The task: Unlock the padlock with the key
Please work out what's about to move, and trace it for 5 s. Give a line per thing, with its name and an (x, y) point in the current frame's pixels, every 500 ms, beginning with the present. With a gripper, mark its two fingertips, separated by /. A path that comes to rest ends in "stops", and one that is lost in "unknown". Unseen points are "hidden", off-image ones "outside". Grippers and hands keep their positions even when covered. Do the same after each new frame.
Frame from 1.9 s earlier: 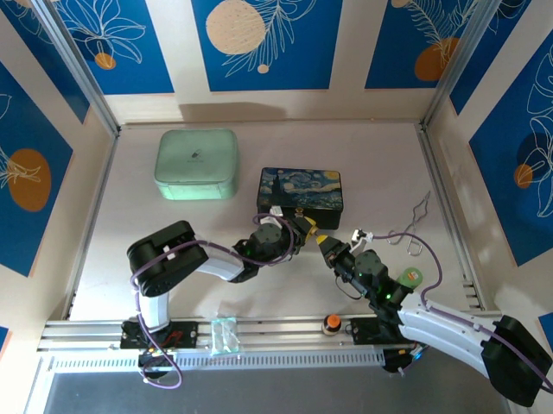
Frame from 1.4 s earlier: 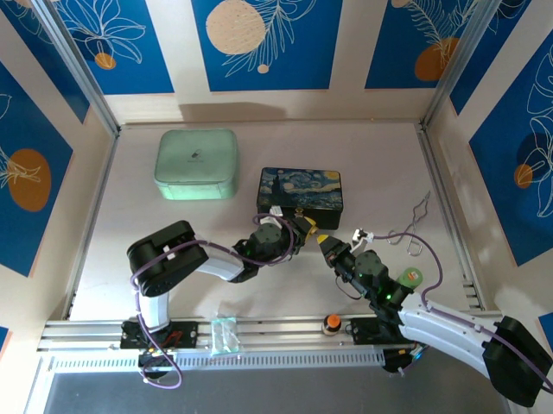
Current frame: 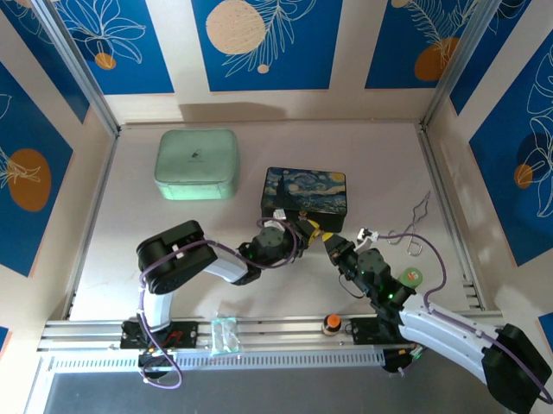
small brass padlock: (312, 229) (312, 229) (309, 227) (307, 224) (308, 220) stops
small metal key: (322, 235) (321, 235) (318, 235) (316, 231) (318, 227) stops
robot's left gripper: (316, 228)/(317, 226) (315, 227)/(316, 225) (312, 224)/(312, 222) (309, 219)/(309, 217) (312, 215)/(312, 213) stops
robot's right gripper: (326, 236)/(326, 236) (333, 239)/(333, 239) (326, 246)/(326, 246) (317, 235)/(317, 235) (324, 226)/(324, 226) stops

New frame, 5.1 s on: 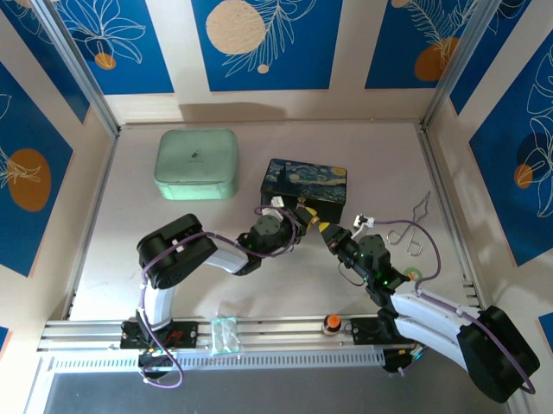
small brass padlock: (310, 216) (310, 215) (311, 214) (311, 215) (311, 216) (310, 216) (308, 220) (306, 225) (302, 229) (300, 233) (300, 237)
small metal key: (320, 223) (319, 222) (320, 221) (322, 220) (321, 222) (319, 222) (317, 225) (317, 229) (312, 235) (308, 240) (307, 245)
robot's left gripper: (312, 214)/(313, 212) (312, 214)/(313, 212) (314, 213)/(314, 211) (316, 214)/(316, 211) (316, 216)/(317, 214) (314, 214)/(315, 212) (313, 215)/(314, 213) (310, 223)/(310, 221) (306, 228)/(307, 226) (305, 232)/(306, 230) (305, 236)/(306, 233)
robot's right gripper: (323, 226)/(323, 226) (320, 225)/(320, 225) (322, 221)/(322, 221) (325, 221)/(325, 221) (323, 223)/(323, 223) (319, 220)/(319, 220) (319, 220)/(323, 228) (321, 236)/(323, 239) (315, 237)/(316, 238) (312, 231)/(315, 233) (309, 239)/(313, 238)

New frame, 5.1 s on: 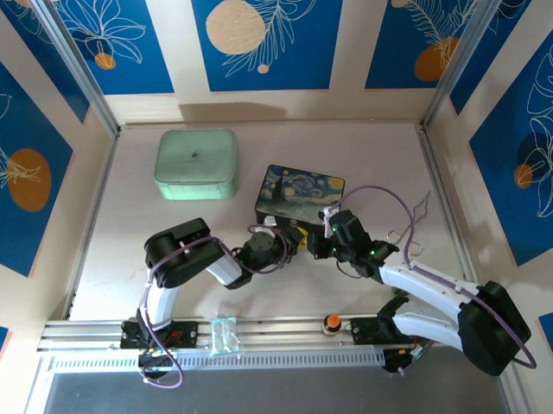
small brass padlock: (300, 238) (298, 239) (296, 239) (296, 239) (296, 239) (295, 239) (295, 241) (293, 243) stops
small metal key: (307, 246) (304, 247) (302, 248) (301, 248) (301, 248) (302, 247) (304, 247) (299, 250) (294, 253) (294, 254) (297, 250)
robot's left gripper: (305, 235)/(306, 233) (303, 237)/(303, 235) (301, 237)/(301, 235) (299, 236)/(300, 235) (300, 237)/(301, 235) (298, 236)/(299, 234) stops
robot's right gripper: (309, 240)/(313, 239) (306, 243)/(310, 242) (304, 244)/(310, 242) (302, 244)/(308, 242) (301, 247)/(308, 244) (301, 243)/(303, 242) (308, 242)/(309, 241) (297, 248)/(304, 245) (296, 252)/(303, 248) (298, 250)/(302, 248) (298, 250)/(298, 250)

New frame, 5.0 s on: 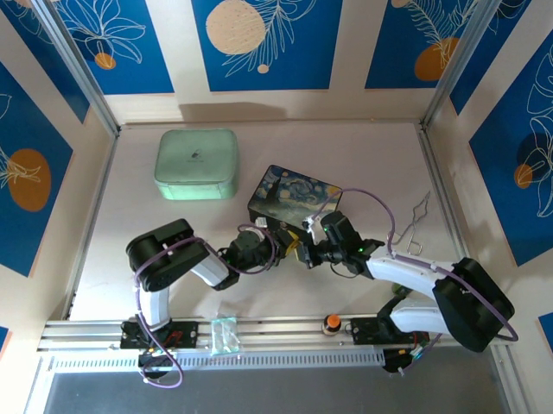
Starry Night tin box: (294, 203) (294, 204) (294, 205) (291, 205) (287, 204) (283, 203) (282, 203) (280, 203) (278, 205) stops
small brass padlock: (290, 241) (290, 243) (290, 244) (287, 246) (282, 246) (277, 246) (275, 246) (273, 246) (270, 247) stops
small metal key: (297, 250) (298, 252) (298, 253) (293, 256) (285, 259) (279, 258) (277, 258) (274, 258) (270, 259) (267, 261) (265, 262)
robot's left gripper: (296, 240)/(296, 238) (298, 239)/(298, 237) (295, 243)/(295, 241) (291, 247)/(292, 245) (280, 247)/(282, 246) (272, 246)/(277, 246) (271, 247)/(275, 248) (269, 245)/(273, 246) (269, 248)/(272, 248) (266, 250)/(272, 250) (261, 254)/(269, 255)
robot's right gripper: (298, 250)/(298, 250) (300, 250)/(302, 250) (305, 245)/(310, 246) (305, 245)/(314, 246) (308, 243)/(318, 244) (308, 243)/(317, 243) (308, 244)/(317, 245) stops

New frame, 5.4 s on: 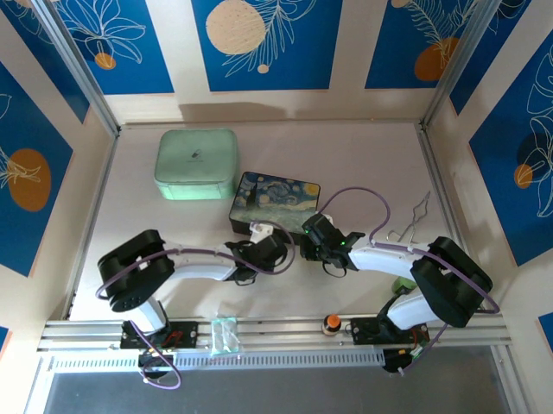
small brass padlock: (266, 250) (266, 250) (265, 250) (264, 250) (264, 250) (265, 251) (267, 251) (270, 249) (272, 247) (276, 244) (279, 243)
small metal key: (264, 262) (263, 262) (262, 262) (260, 263) (260, 263) (262, 265) (263, 265) (265, 262) (267, 258) (270, 254) (273, 254)
robot's left gripper: (259, 254)/(266, 256) (256, 256)/(265, 258) (252, 253)/(270, 259) (237, 240)/(265, 244) (226, 246)/(253, 246) (230, 245)/(256, 245) (229, 224)/(257, 224) (236, 207)/(260, 209) (237, 214)/(258, 212) (240, 216)/(260, 214) (241, 216)/(261, 214)
robot's right gripper: (307, 247)/(315, 247) (307, 247)/(315, 247) (304, 249)/(314, 249) (274, 256)/(293, 253) (259, 255)/(275, 254) (265, 253)/(267, 252) (269, 254)/(270, 254) (274, 252)/(275, 252) (277, 250)/(278, 250) (280, 245)/(281, 246) (284, 245)/(285, 246)

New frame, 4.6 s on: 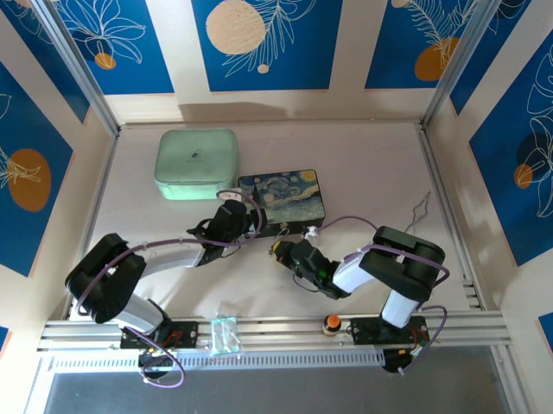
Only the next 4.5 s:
small brass padlock: (277, 243) (280, 243) (280, 243) (282, 241) (286, 231) (301, 232) (316, 232) (335, 241) (344, 252) (344, 259)
small metal key: (270, 254) (273, 254) (271, 254) (274, 252) (273, 238) (287, 238) (302, 239) (322, 248) (330, 258) (330, 265)
robot's right gripper: (281, 244)/(282, 244) (283, 245)/(284, 246) (282, 245)/(283, 246) (285, 243)/(286, 243) (285, 233)/(285, 233) (298, 221)/(298, 222) (312, 227)/(313, 228) (335, 242)/(336, 243) (344, 255)/(344, 256) (339, 260)/(340, 261)

